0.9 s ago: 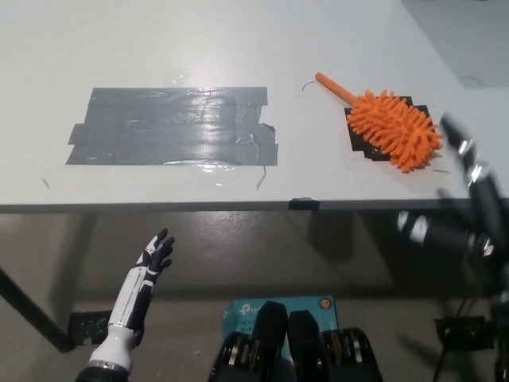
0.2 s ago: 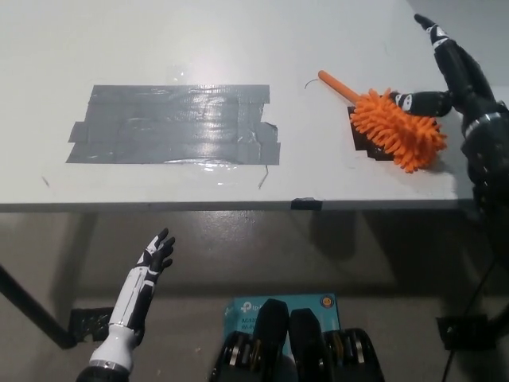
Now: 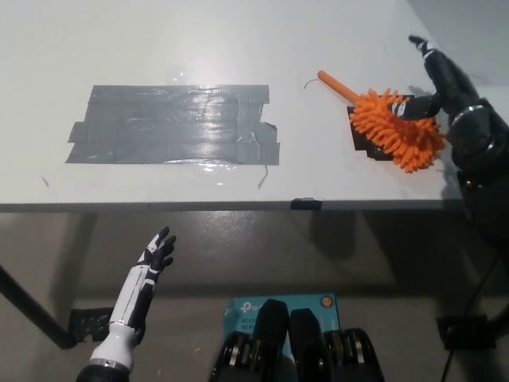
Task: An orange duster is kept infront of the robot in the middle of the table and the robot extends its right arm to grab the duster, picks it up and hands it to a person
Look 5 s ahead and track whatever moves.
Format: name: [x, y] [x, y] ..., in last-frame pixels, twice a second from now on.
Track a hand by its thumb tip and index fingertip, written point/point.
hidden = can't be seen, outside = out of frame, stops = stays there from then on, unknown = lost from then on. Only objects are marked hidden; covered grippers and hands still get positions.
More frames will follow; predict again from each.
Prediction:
orange duster: [391, 125] [391, 125] [390, 123] [388, 117] [390, 112] [398, 110] [399, 95] [393, 74] [358, 74] [338, 98] [324, 91]
left robot hand: [157, 236]/[167, 228] [158, 232]/[168, 225] [159, 229]/[169, 221] [161, 223]/[170, 216] [161, 218]/[171, 211] [161, 215]/[170, 208] [160, 212]/[170, 205] [160, 211]/[169, 203] stops
right robot hand: [391, 108]/[410, 37] [383, 141]/[400, 75] [382, 144]/[393, 83] [389, 136]/[398, 88] [392, 129]/[400, 90] [397, 121]/[414, 91] [406, 94]/[422, 76] [409, 68]/[423, 64] [380, 71]/[387, 71] [358, 95]/[356, 85] [352, 100]/[344, 92]

